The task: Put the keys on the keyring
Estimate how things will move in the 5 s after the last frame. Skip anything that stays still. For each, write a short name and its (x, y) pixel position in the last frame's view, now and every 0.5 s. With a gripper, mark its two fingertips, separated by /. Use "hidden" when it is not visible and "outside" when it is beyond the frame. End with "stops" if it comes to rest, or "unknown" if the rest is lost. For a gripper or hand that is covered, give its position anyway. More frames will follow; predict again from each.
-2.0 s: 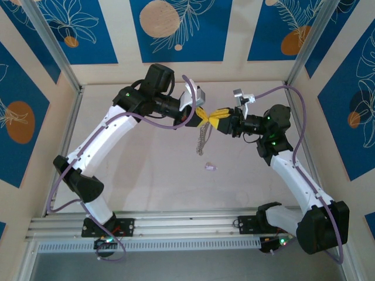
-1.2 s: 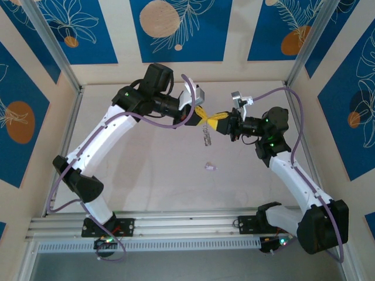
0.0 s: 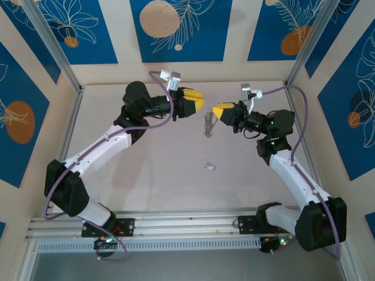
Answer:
metal keyring holder: (210, 121) (207, 128) (210, 125) (212, 124) (212, 126) (208, 125) (205, 125) (201, 125) (196, 126) (191, 128) (190, 129)
robot's left gripper: (203, 97)/(204, 102) (207, 100)/(207, 104) (211, 104)/(211, 107) (212, 106)/(212, 108) (213, 106)/(213, 107) (213, 107)/(213, 107) (209, 111)/(209, 111) (201, 116)/(201, 116) (192, 113)/(192, 113) (189, 111)/(189, 111) (189, 111)/(189, 111)
robot's right gripper: (214, 108)/(214, 108) (215, 105)/(215, 105) (215, 104)/(215, 104) (215, 105)/(215, 104) (215, 105)/(215, 104) (221, 106)/(222, 101) (232, 114)/(238, 116) (216, 158)/(225, 163) (207, 162)/(213, 164) (204, 163)/(209, 164) (203, 162)/(208, 164)

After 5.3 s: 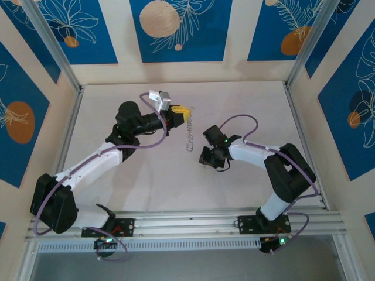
metal keyring holder: (190, 129) (186, 128) (184, 127) (182, 126) (181, 125) (180, 121) (181, 118) (183, 124) (183, 125) (182, 123) (180, 120)
robot's left gripper: (189, 111)/(189, 111) (184, 108)/(184, 109) (178, 107)/(178, 107) stops
robot's right gripper: (203, 162)/(207, 163) (202, 161)/(207, 162) (203, 164)/(208, 164) (203, 163)/(207, 163) (205, 162)/(206, 162) (211, 156)/(211, 156) (213, 161)/(213, 161) (211, 162)/(212, 162) (209, 163)/(211, 164) stops

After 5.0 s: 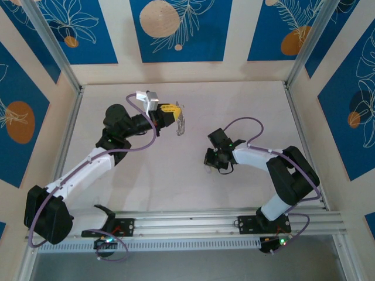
metal keyring holder: (180, 119) (181, 121) (182, 123) (183, 125) (180, 121) (182, 124) (185, 126) (189, 128) (187, 126) (184, 126) (182, 132)
key with purple tag: (209, 169) (208, 165) (207, 161) (206, 157) (207, 155) (212, 145) (214, 142) (216, 138) (214, 153) (209, 165) (208, 167)
robot's left gripper: (179, 109)/(179, 109) (179, 109)/(179, 109) (179, 110)/(179, 110) (179, 110)/(179, 110) (179, 110)/(179, 110) (179, 110)/(179, 110) (182, 112)/(182, 112) (185, 113)/(185, 113) (185, 114)/(185, 114) (182, 116)/(182, 116) (181, 117)/(181, 118)
robot's right gripper: (207, 162)/(210, 163) (207, 162)/(210, 163) (208, 162)/(208, 162) (209, 152)/(209, 153) (211, 151)/(211, 151) (214, 140)/(214, 140) (217, 134)/(217, 134) (218, 130)/(219, 130) (217, 146)/(217, 146) (208, 158)/(208, 158) (203, 159)/(204, 159)

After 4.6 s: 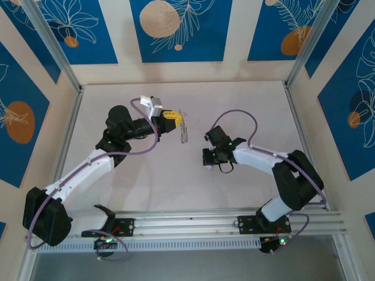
metal keyring holder: (183, 127) (182, 133) (182, 130) (182, 129) (183, 130) (185, 127) (196, 133) (200, 131) (201, 131) (202, 132) (203, 133)
key with purple tag: (209, 167) (208, 167) (208, 167) (208, 167) (208, 166) (210, 142) (210, 123) stops
robot's left gripper: (182, 117)/(182, 117) (181, 117)/(181, 118) (181, 118)/(181, 118) (181, 118)/(181, 118) (181, 118)/(181, 118) (182, 118)/(183, 118) (195, 118)/(195, 118) (201, 119)/(201, 119) (203, 120)/(203, 120) stops
robot's right gripper: (206, 159)/(206, 159) (203, 159)/(204, 159) (201, 159)/(204, 158) (201, 159)/(204, 159) (202, 160)/(203, 159) (208, 136)/(208, 136) (214, 117)/(215, 117) (212, 117)/(212, 117) (208, 117)/(209, 117) (207, 117)/(207, 117) (211, 115)/(212, 115)

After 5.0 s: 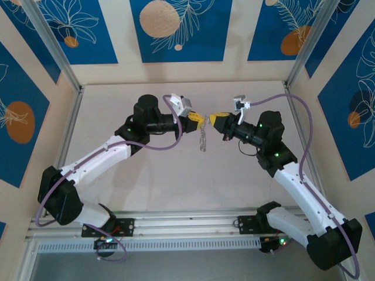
metal keyring holder: (203, 133) (204, 134) (205, 131) (204, 125) (204, 125) (205, 125) (206, 126) (208, 125) (211, 124) (208, 125) (204, 125)
robot's left gripper: (204, 121)/(204, 121) (204, 118)/(204, 119) (204, 118)/(204, 118) (205, 114)/(205, 114) (207, 111)/(207, 111) (207, 110)/(207, 110) (207, 110)/(207, 110) (207, 111)/(207, 111) (198, 106)/(199, 110) (190, 96)/(193, 107) (195, 101)/(195, 109)
robot's right gripper: (211, 115)/(212, 115) (210, 119)/(210, 118) (212, 119)/(214, 119) (222, 117)/(225, 115) (217, 111)/(220, 107) (211, 113)/(213, 109) (211, 112)/(211, 110) (211, 109)/(211, 109) (214, 107)/(214, 107) (209, 105)/(210, 104) (206, 108)/(206, 107)

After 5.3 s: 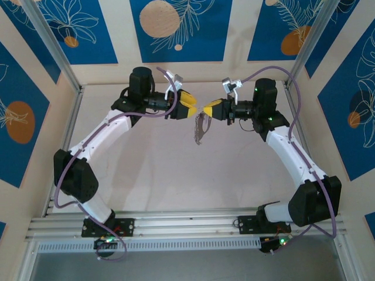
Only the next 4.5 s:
robot's left gripper: (196, 103)/(196, 110) (197, 105)/(197, 110) (200, 108)/(199, 110) (200, 110)/(200, 111) (202, 116)/(202, 116) (201, 109)/(201, 109) stops
robot's right gripper: (204, 109)/(204, 109) (201, 110)/(201, 110) (201, 110)/(201, 110) (201, 111)/(201, 110) (212, 109)/(214, 105) (209, 123)/(212, 120) (203, 121)/(208, 117) (202, 117)/(207, 113) (215, 118)/(220, 113) (210, 122)/(212, 117)

